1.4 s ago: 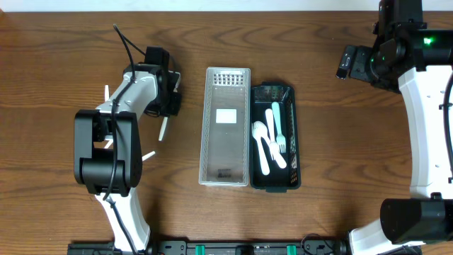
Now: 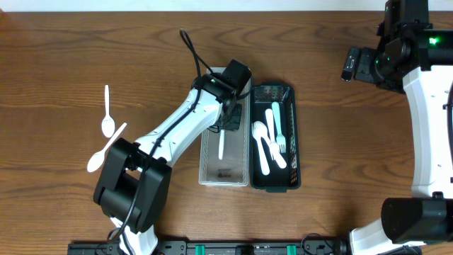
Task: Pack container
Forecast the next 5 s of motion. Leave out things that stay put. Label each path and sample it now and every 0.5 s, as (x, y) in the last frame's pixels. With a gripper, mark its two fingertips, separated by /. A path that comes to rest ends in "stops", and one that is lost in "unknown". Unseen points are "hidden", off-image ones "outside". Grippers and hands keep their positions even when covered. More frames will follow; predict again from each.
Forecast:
white plastic spoon: (108, 113) (108, 113) (108, 113) (108, 113) (108, 113) (108, 113) (108, 113) (107, 114) (112, 105) (160, 93) (222, 113)
robot's left gripper: (216, 119)/(230, 122) (190, 92)/(218, 104) (50, 93)/(90, 82) (75, 106)/(109, 101) (88, 109)/(119, 110) (86, 103)/(117, 106) (93, 109)/(120, 110) (105, 115)/(110, 115) (110, 116)/(111, 116) (158, 77)/(158, 77) (236, 112)/(237, 112)

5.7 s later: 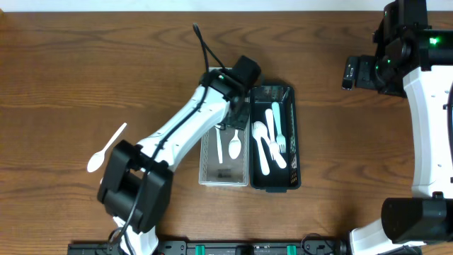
white plastic spoon: (105, 149) (105, 149) (105, 149) (105, 149) (107, 149) (107, 149) (108, 148) (108, 149) (151, 118) (216, 124) (227, 135)
robot's left gripper: (222, 116)/(239, 120) (98, 75)/(131, 63) (70, 148)/(66, 116) (98, 151)/(88, 126) (109, 160)/(99, 137) (107, 156)/(102, 140) (105, 151)/(105, 150) (104, 150)/(104, 149) (141, 86)/(142, 86) (228, 118)/(229, 118) (220, 125)/(238, 131)
robot's right gripper: (348, 81)/(389, 87) (348, 83)/(389, 89) (348, 85)/(389, 91) (348, 89)/(389, 96) (348, 90)/(389, 98) (348, 92)/(390, 101) (348, 92)/(390, 101) (348, 89)/(389, 97) (348, 78)/(389, 86) stops

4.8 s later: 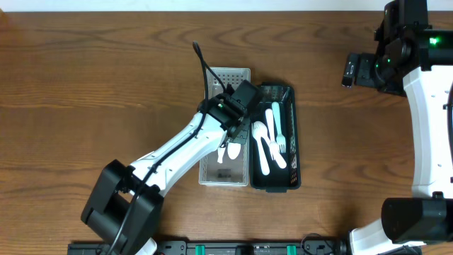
white plastic spoon: (126, 169) (126, 169) (126, 169) (126, 169) (126, 169) (126, 168) (125, 161) (125, 154) (156, 108) hidden (233, 135)
robot's left gripper: (228, 127)/(232, 128) (207, 93)/(230, 99) (90, 140)/(99, 113) (128, 164)/(123, 142) (130, 169)/(123, 148) (129, 166)/(126, 159) (128, 164)/(128, 161) (122, 150)/(122, 150) (162, 100)/(163, 100) (233, 126)/(234, 126) (217, 121)/(237, 130)

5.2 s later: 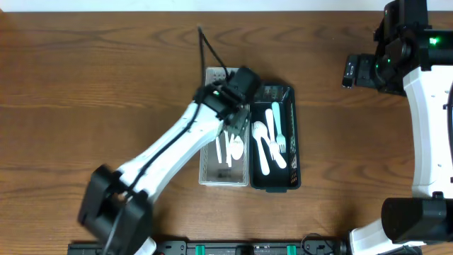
robot's left gripper: (211, 107)/(237, 119) (123, 33)/(165, 29) (98, 47)/(137, 42) (100, 80)/(141, 75) (105, 128)/(147, 123) stops
robot's right gripper: (348, 77)/(389, 84) (325, 18)/(364, 23) (315, 28)/(353, 22) (325, 87)/(364, 86) (333, 140)/(371, 144) (334, 146)/(372, 150) (334, 165)/(372, 168) (339, 158)/(379, 161) (325, 142)/(365, 140) stops

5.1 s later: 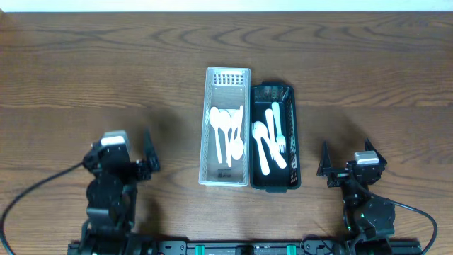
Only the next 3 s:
robot's left gripper: (106, 138)/(147, 134) (121, 149)/(159, 148) (124, 142)/(162, 144) stops

